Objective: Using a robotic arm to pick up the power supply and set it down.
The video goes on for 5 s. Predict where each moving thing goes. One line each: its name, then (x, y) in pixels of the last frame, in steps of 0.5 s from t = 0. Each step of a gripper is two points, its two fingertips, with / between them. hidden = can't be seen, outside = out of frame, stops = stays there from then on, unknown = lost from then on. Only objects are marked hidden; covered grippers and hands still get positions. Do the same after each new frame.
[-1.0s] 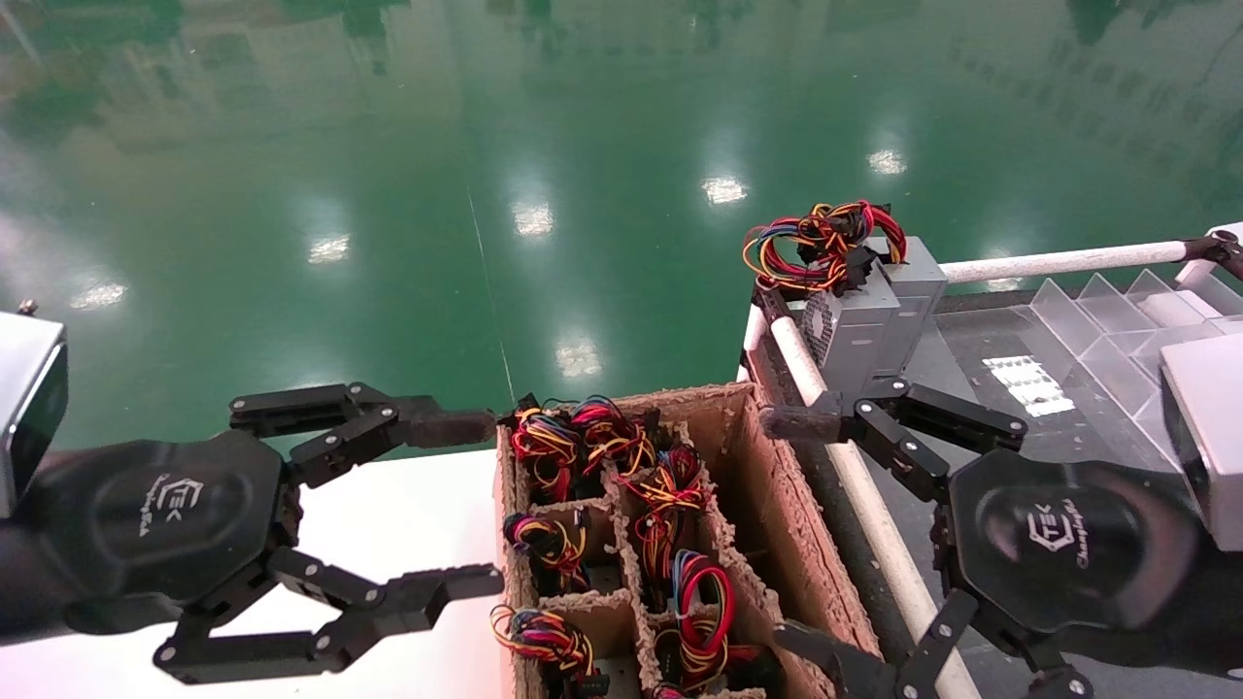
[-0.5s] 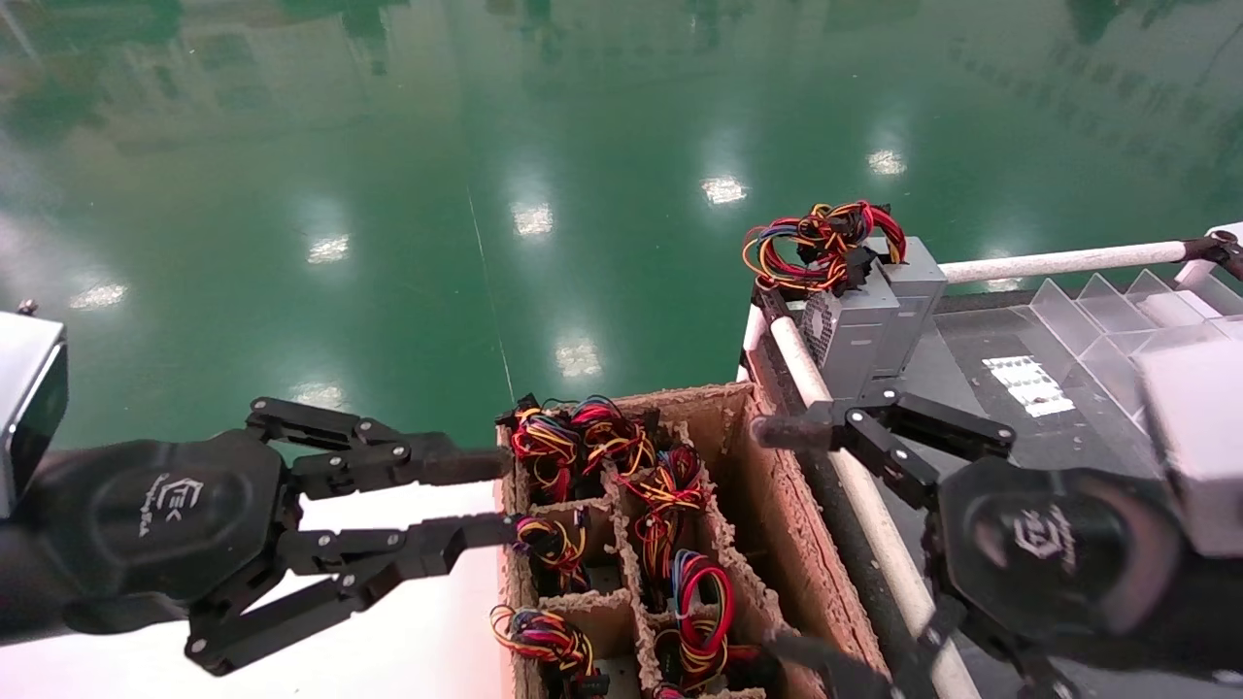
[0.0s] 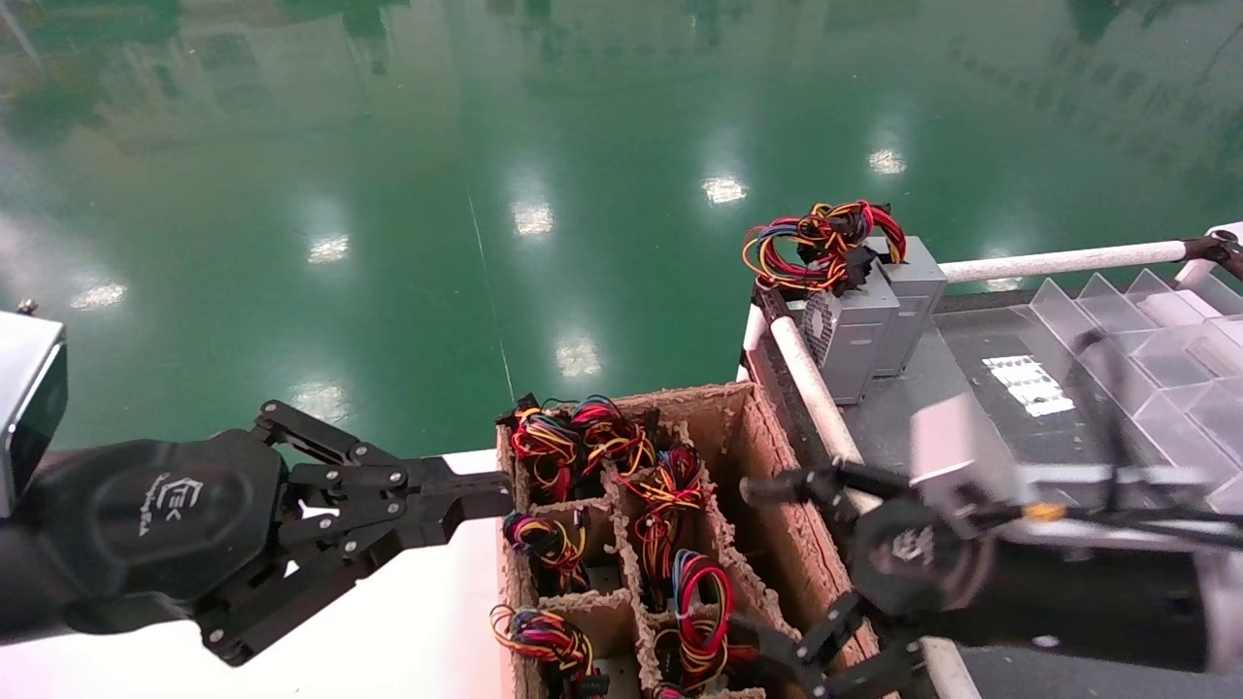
gray power supply with colored cables: hidden hidden hidden hidden hidden (705, 695) (734, 653) (820, 539) (962, 406) (994, 369) (956, 346)
robot's left gripper: (514, 509)/(513, 485) (514, 502)/(514, 491) (514, 507)/(513, 486) (508, 541)/(507, 457) (489, 588)/(491, 423) (471, 616)/(477, 407) stops
robot's right gripper: (716, 628)/(739, 515) outside/(714, 605) outside/(696, 670) outside/(688, 695) outside (679, 693)/(680, 686) (712, 548)/(713, 542) (857, 307)/(860, 302) (1036, 174)/(1040, 170) (1057, 185)/(1060, 182) (1016, 176)/(1020, 174)

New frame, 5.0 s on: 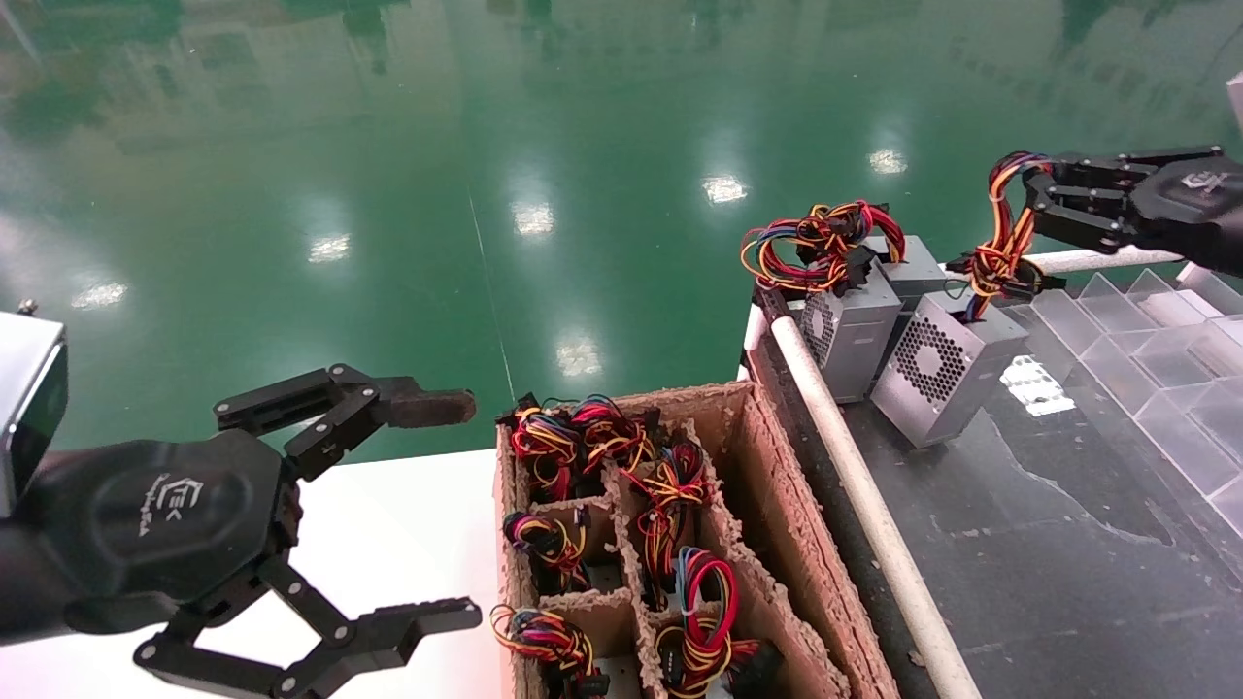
gray power supply with colored cables: (956, 346) (954, 340) (971, 328) (988, 316) (990, 303) (970, 288) (950, 274) (948, 274) (946, 274) stops
robot's right gripper: (1016, 176)/(1020, 174) (1030, 176)/(1034, 173) (1053, 158)/(1057, 156) (1042, 139)/(1046, 137) (1087, 119)/(1091, 117) (1039, 110)/(1043, 108) (990, 133)/(994, 131) (985, 146)/(990, 143) (984, 163)/(1008, 150) (990, 95)/(1043, 78) (1044, 18)/(1108, 2)

